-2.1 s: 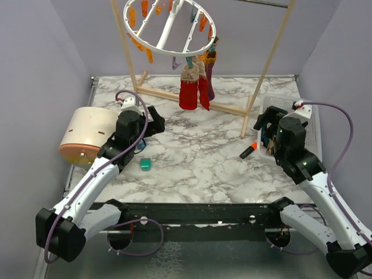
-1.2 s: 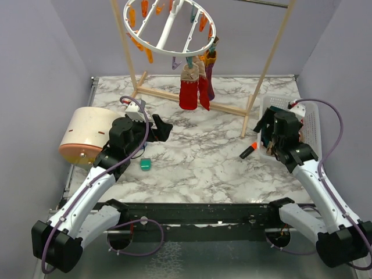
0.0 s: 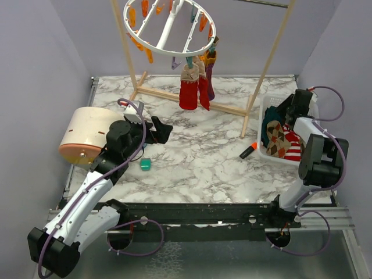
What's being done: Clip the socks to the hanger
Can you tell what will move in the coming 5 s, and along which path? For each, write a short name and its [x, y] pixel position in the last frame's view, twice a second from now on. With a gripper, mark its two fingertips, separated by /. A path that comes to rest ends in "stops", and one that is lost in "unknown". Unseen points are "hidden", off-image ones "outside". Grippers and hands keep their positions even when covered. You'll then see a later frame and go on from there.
brown argyle sock: [278, 140] [278, 140] [278, 141] [265, 138] [251, 136] [238, 134] [225, 131] [217, 130] [215, 129] [212, 128] [209, 127]
robot's left gripper: [154, 123]/[172, 126] [156, 125]/[174, 127] [156, 125]/[174, 127] [157, 125]/[175, 128] [158, 126]/[176, 129] [160, 127]/[178, 131] [165, 117]/[181, 127] [180, 120]/[189, 137] [206, 136]/[209, 158] [207, 125]/[217, 149] [213, 114]/[228, 135]
robot's right gripper: [278, 109]/[283, 114] [273, 119]/[279, 126] [274, 126]/[275, 127] [284, 120]/[284, 120] [288, 102]/[288, 102] [284, 100]/[284, 100] [243, 113]/[243, 113] [238, 114]/[238, 114] [237, 116]/[237, 116] [237, 100]/[237, 100] [239, 96]/[239, 96]

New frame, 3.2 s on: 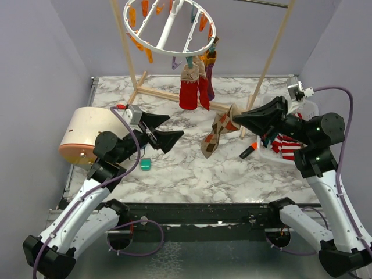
brown argyle sock: [219, 130] [216, 129] [213, 128] [210, 128] [208, 127] [205, 126] [202, 125] [199, 124] [196, 123] [193, 122] [190, 121]
robot's left gripper: [170, 116]/[183, 131] [190, 124]/[197, 142] [207, 131]/[213, 155] [209, 118]/[222, 142] [217, 113]/[231, 133] [224, 121]/[231, 130] [224, 130]/[224, 130] [192, 129]/[192, 129] [186, 117]/[186, 117] [187, 114]/[187, 114] [184, 114]/[184, 114]
robot's right gripper: [235, 115]/[235, 115] [238, 117]/[238, 117] [236, 109]/[236, 109] [238, 97]/[238, 97] [239, 97]/[239, 97] [238, 97]/[238, 97] [229, 98]/[232, 97] [230, 127]/[234, 121] [220, 129]/[220, 121] [204, 133]/[203, 124] [201, 130]/[202, 119]

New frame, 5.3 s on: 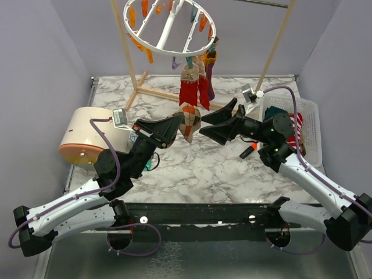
brown argyle sock: [188, 121] [188, 122] [188, 124] [188, 125] [187, 126] [187, 128] [187, 129] [187, 130] [186, 132] stops
robot's left gripper: [183, 114]/[183, 114] [185, 114]/[185, 114] [176, 113]/[185, 115] [174, 119]/[194, 141] [193, 129]/[202, 154] [199, 128]/[204, 145] [203, 138]/[204, 142] [201, 142]/[201, 142] [193, 131]/[193, 131] [184, 132]/[184, 132] [181, 136]/[181, 136]
robot's right gripper: [200, 129]/[201, 118] [200, 132]/[198, 126] [211, 135]/[211, 135] [213, 131]/[213, 131] [210, 134]/[210, 134] [209, 134]/[209, 134] [207, 132]/[207, 132] [213, 121]/[219, 123] [214, 125]/[221, 123] [199, 125]/[205, 123] [183, 126]/[190, 125]

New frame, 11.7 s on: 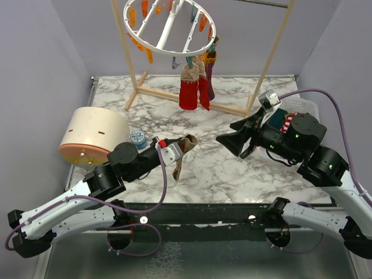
brown argyle sock: [183, 153] [179, 152] [176, 152] [173, 151] [170, 151] [167, 150] stops
wooden drying rack: [202, 65] [202, 65] [202, 65] [202, 65] [202, 65] [202, 65] [202, 65] [202, 65] [202, 65] [202, 67] [206, 72]
robot's left gripper: [184, 139]/[184, 139] [183, 141]/[183, 141] [176, 138]/[176, 138] [166, 137]/[166, 137] [161, 137]/[161, 137] [160, 138]/[160, 138] [158, 138]/[158, 138] [160, 139]/[160, 139] stops
robot's right gripper: [216, 136]/[228, 125] [196, 130]/[207, 122] [192, 116]/[203, 111] [176, 68]/[190, 71] [194, 92]/[206, 93] [205, 110]/[216, 109] [198, 95]/[209, 90] [198, 103]/[207, 97] [198, 105]/[204, 100] [201, 105]/[204, 103] [205, 112]/[207, 110]

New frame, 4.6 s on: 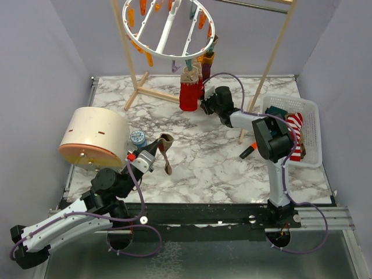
brown argyle sock: [166, 151] [167, 152] [167, 152] [167, 152] [169, 153] [171, 153] [173, 155] [169, 151] [166, 150] stops
wooden drying rack: [202, 67] [208, 73] [211, 77] [213, 80] stops
white round clip hanger: [169, 24] [172, 30] [175, 36] [177, 37] stops
red sock with beige cuff: [189, 90] [192, 96] [196, 104] [195, 106] [196, 106] [192, 106] [188, 105] [183, 106] [183, 105] [181, 99] [185, 103]
red sock with beige cuff: [198, 84] [201, 90] [206, 93] [210, 94] [213, 96] [210, 98] [198, 99] [206, 109] [196, 103] [199, 102] [197, 100]
purple sock with mustard cuff: [206, 75] [210, 81] [215, 85] [218, 87] [218, 90] [215, 93] [212, 97] stops
robot's left gripper: [161, 139]/[161, 139] [161, 140]/[161, 140] [162, 141]/[162, 141] [162, 141]/[162, 141] [164, 141]/[164, 141] [166, 142]/[166, 142] [170, 142]/[170, 142] [164, 140]/[164, 140] stops
robot's right gripper: [202, 106]/[205, 104] [205, 113]/[208, 111] [207, 118]/[210, 117] [206, 118]/[212, 114] [206, 110]/[215, 106] [215, 115]/[224, 111] [212, 113]/[219, 108] [179, 84]/[189, 83] [186, 75]/[197, 77] [203, 67]/[214, 69] [207, 63]/[217, 62]

